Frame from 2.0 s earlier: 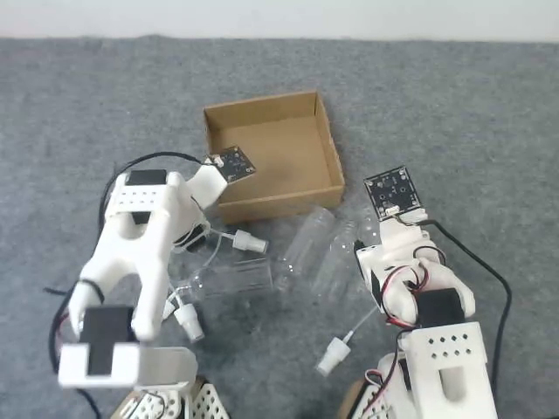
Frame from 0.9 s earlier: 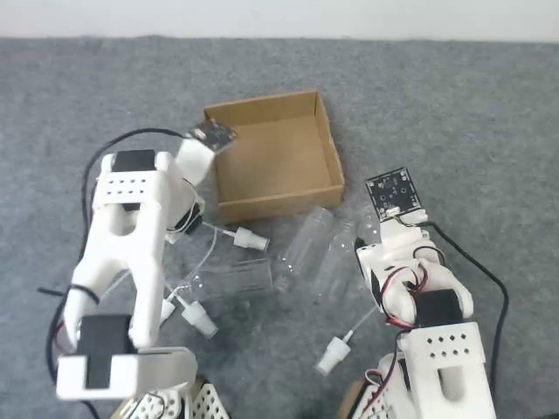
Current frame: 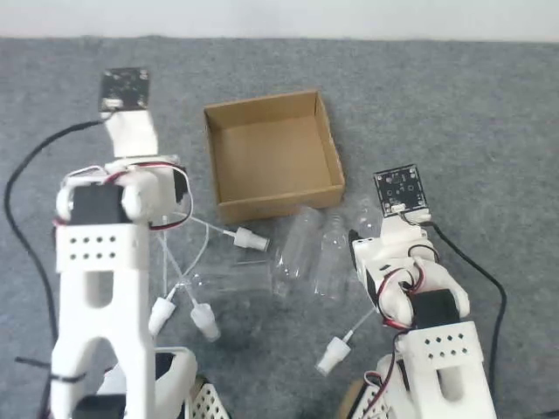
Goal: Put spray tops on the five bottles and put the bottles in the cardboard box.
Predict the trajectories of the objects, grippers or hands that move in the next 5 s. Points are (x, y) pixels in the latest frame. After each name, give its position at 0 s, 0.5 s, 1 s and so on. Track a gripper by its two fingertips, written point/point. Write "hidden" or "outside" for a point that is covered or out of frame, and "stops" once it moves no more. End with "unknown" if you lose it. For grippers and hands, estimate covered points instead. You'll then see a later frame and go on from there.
white spray top with tube: (159, 229) (147, 157) (129, 147) (129, 146) (133, 157) (134, 170) (136, 178) (140, 180) (147, 175) stops
clear plastic bottle: (372, 237) (372, 237) (367, 236) (361, 226) (355, 213) (331, 212) (297, 219) (274, 224) (269, 225) stops
left gripper: (147, 194)/(164, 194) (126, 125)/(147, 117) (100, 119)/(123, 107) (92, 125)/(117, 110) (90, 143)/(112, 124) (88, 159)/(109, 139) (88, 169)/(109, 149) (92, 172)/(113, 152) (99, 167)/(120, 146) stops
right gripper: (351, 230)/(390, 224) (351, 230)/(390, 224) (346, 231)/(383, 223) (337, 223)/(375, 213) (330, 209)/(369, 198) (304, 211)/(343, 194) (269, 223)/(306, 197) (245, 230)/(280, 198) (240, 232)/(274, 200) stops

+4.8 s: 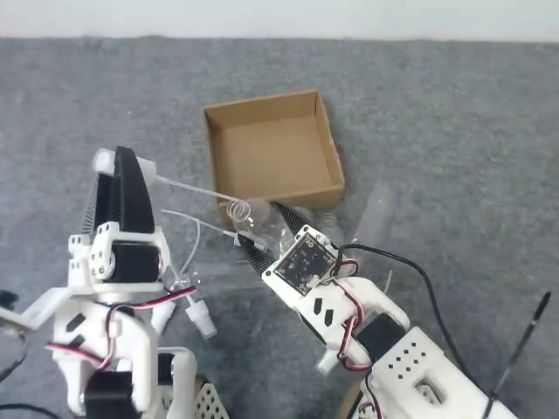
white spray top with tube: (148, 175) (149, 179) (166, 183) (203, 193) (234, 203) (251, 210) (257, 212) (259, 210) stops
clear plastic bottle: (266, 227) (266, 229) (266, 230) (269, 230) (274, 232) (278, 234) (281, 235) stops
left gripper: (100, 167)/(121, 147) (101, 171)/(122, 150) (121, 172)/(141, 154) (169, 175)/(191, 161) (206, 181)/(231, 174) (224, 188)/(251, 184) (231, 193)/(263, 194) (225, 199)/(275, 206) (196, 189)/(248, 192) (216, 200)/(267, 213) (195, 199)/(245, 206)
right gripper: (238, 234)/(272, 202) (238, 237)/(272, 204) (238, 238)/(273, 206) (238, 236)/(273, 203) (243, 238)/(278, 204) (248, 242)/(282, 207) (251, 243)/(283, 207) (255, 240)/(288, 206) (252, 233)/(289, 204) stops

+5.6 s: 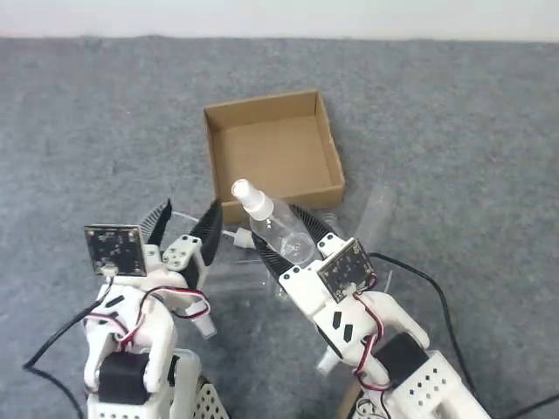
white spray top with tube: (260, 208) (260, 208) (253, 225) (248, 238) (250, 239) (254, 224) (253, 181) (238, 131) (226, 100) (226, 92) (227, 95)
clear plastic bottle: (283, 232) (283, 232) (275, 244) (269, 253) (270, 254) (269, 239) (263, 198) (251, 155) (236, 128) (235, 120) (234, 122)
left gripper: (169, 198)/(218, 198) (136, 207)/(181, 196) (163, 204)/(209, 200) (174, 205)/(220, 203) (138, 214)/(184, 204) (118, 222)/(162, 206) (115, 227)/(157, 208) (105, 230)/(147, 209) stops
right gripper: (252, 232)/(289, 203) (252, 232)/(289, 203) (242, 246)/(278, 215) (235, 256)/(270, 224) (237, 256)/(272, 224) (238, 241)/(275, 208) (235, 201)/(275, 172) (225, 157)/(265, 138) (217, 132)/(255, 118) (214, 114)/(254, 107) (213, 115)/(259, 110)

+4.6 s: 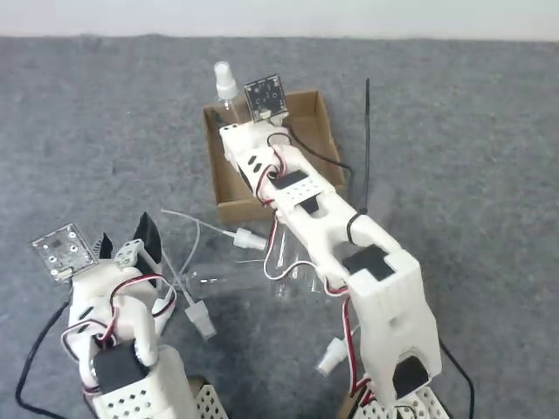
clear plastic bottle: (372, 224) (372, 224) (372, 224) (372, 224) (372, 224) (372, 224) (372, 224) hidden (372, 224) (375, 221) (383, 214)
right gripper: (213, 111)/(254, 106) (214, 117)/(260, 111) (217, 129)/(264, 118) (220, 139)/(267, 124) (225, 140)/(272, 125) (235, 141)/(282, 129) (258, 154)/(305, 143) (292, 195)/(337, 179) (336, 197)/(385, 189) (359, 193)/(406, 196) (368, 192)/(411, 206)

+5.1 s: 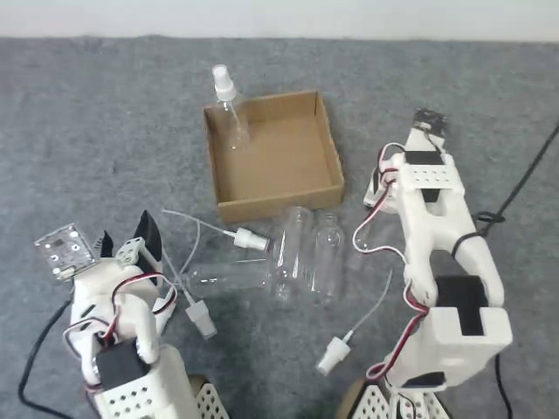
clear plastic bottle: (384, 212) (386, 221) (389, 230) (389, 258) stops
right gripper: (370, 192)/(412, 208) (386, 200)/(418, 230) (403, 208)/(425, 253) (405, 223)/(448, 273) (409, 215)/(461, 273) (407, 211)/(474, 262) (405, 215)/(480, 239) (405, 223)/(472, 216) (398, 224)/(439, 191) (387, 257)/(404, 213) (384, 270)/(391, 225)

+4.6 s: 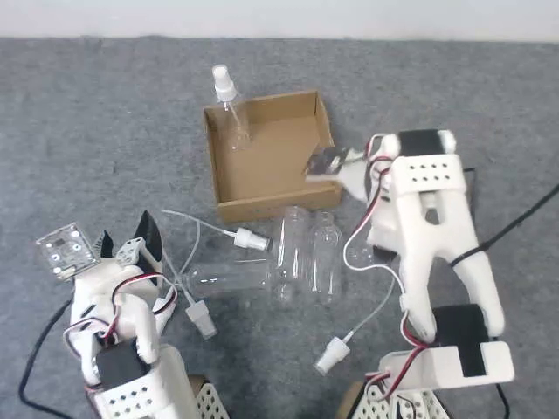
clear plastic bottle: (389, 255) (389, 255) (389, 255) (388, 254) (388, 250) hidden (347, 246) (362, 230) (389, 209) (397, 207) (403, 206)
left gripper: (106, 230)/(146, 209) (106, 230)/(146, 209) (106, 230)/(146, 209) (106, 230)/(146, 209) (106, 230)/(146, 209) (106, 230)/(146, 209) (106, 230)/(146, 210) (102, 228)/(145, 210) (94, 221)/(143, 209) (112, 219)/(158, 218) (136, 215)/(178, 225)
right gripper: (385, 263)/(398, 217) (384, 272)/(390, 227) (383, 279)/(382, 235) (383, 275)/(382, 239) (383, 272)/(385, 234) (366, 272)/(379, 236) (322, 243)/(353, 220) (331, 215)/(370, 199) (365, 201)/(407, 193) (374, 199)/(417, 193) (380, 197)/(423, 194)

